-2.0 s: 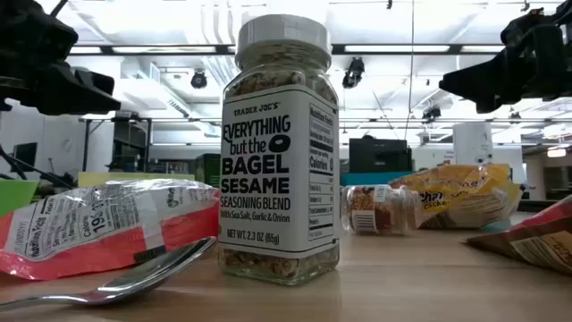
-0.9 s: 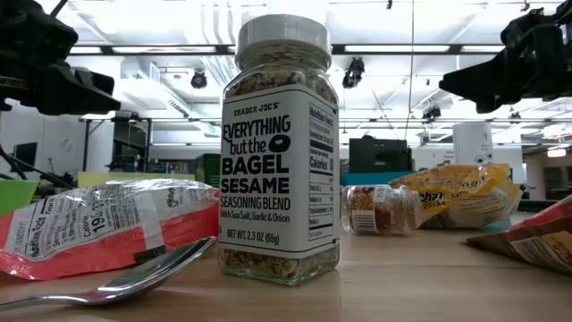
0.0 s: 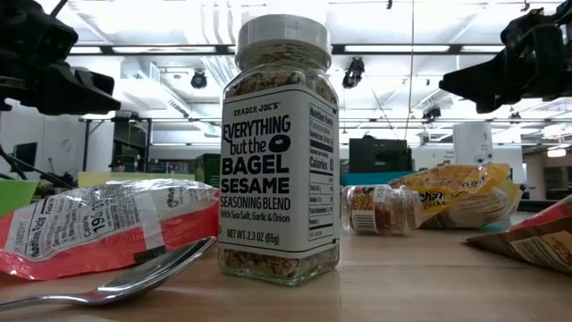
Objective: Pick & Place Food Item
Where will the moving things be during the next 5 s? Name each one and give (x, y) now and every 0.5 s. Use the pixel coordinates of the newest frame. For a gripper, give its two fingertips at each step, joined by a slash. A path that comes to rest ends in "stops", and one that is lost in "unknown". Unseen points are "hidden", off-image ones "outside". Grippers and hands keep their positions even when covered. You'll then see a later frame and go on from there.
robot's right gripper: (442, 80)/(439, 85) (442, 80)/(439, 85) (442, 82)/(438, 83) (447, 65)/(441, 75) (456, 34)/(448, 42) (435, 46)/(428, 49) (417, 83)/(407, 87) (446, 42)/(433, 52) (484, 92)/(455, 109) (524, 166)/(479, 158) (515, 195)/(471, 167)

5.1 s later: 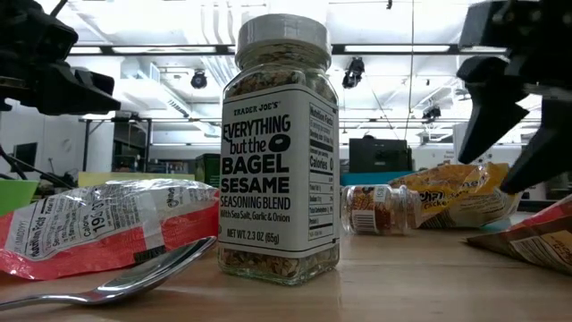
yellow snack bag: (456, 197) (456, 197) (456, 197) (456, 197) (456, 198) (456, 199) (457, 200) (459, 201) (464, 198) (477, 116) (551, 30)
robot's right gripper: (508, 196)/(467, 168) (515, 189)/(469, 164) (502, 174)/(461, 158) (500, 193)/(459, 176) (505, 206)/(462, 187) (502, 211)/(461, 191) (492, 206)/(468, 194) (481, 200)/(478, 198) (481, 185)/(481, 185) (484, 95)/(484, 95) outside

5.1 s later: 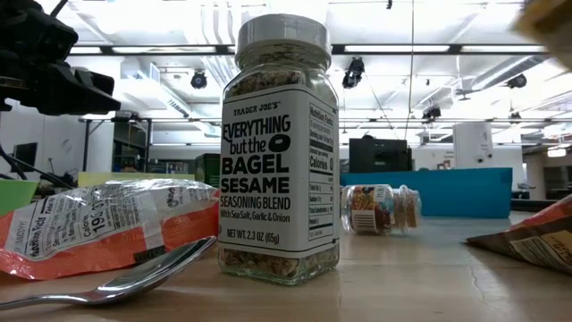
robot's right gripper: outside outside outside outside outside outside outside (445, 44)/(446, 44) (363, 114)/(357, 105) (347, 158)/(338, 144) (339, 177)/(332, 164)

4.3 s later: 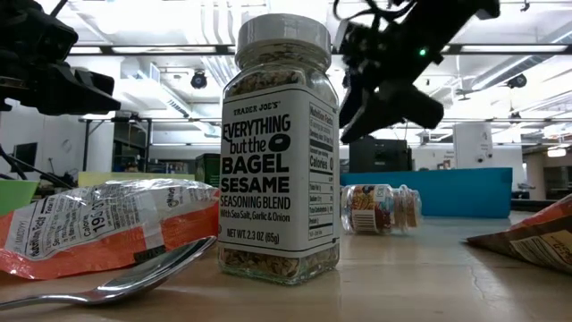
robot's right gripper: (342, 142)/(335, 129) (331, 169)/(323, 155) (339, 178)/(331, 161) (350, 203)/(337, 183) (344, 192)/(334, 173) (347, 203)/(337, 184) (346, 208)/(336, 189) (345, 205)/(337, 191) (341, 199)/(341, 198) (339, 186)/(339, 186) (336, 150)/(336, 150)

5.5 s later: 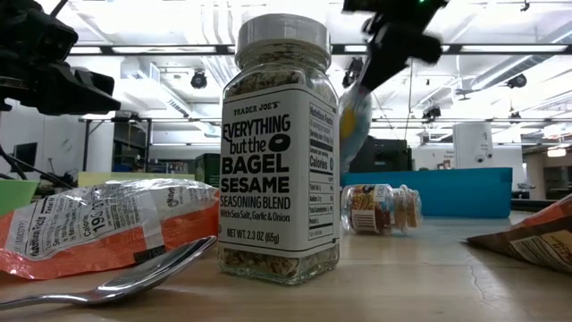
light blue chip bag: (343, 130) (416, 61) (500, 31) hidden hidden hidden hidden hidden hidden hidden hidden
robot's right gripper: (357, 95)/(357, 95) (419, 27)/(419, 27) outside outside outside outside outside outside (535, 3)/(528, 18) (407, 62)/(413, 65) (340, 84)/(346, 90)

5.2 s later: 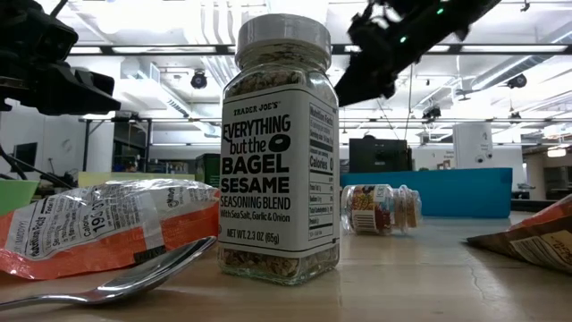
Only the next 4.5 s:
robot's right gripper: (328, 99)/(334, 105) (313, 138)/(323, 142) (317, 164)/(328, 166) (323, 181)/(335, 183) (324, 191)/(335, 193) (319, 190)/(331, 193) (322, 195)/(334, 198) (321, 195)/(328, 197) (324, 196)/(324, 196) (328, 197)/(328, 197)

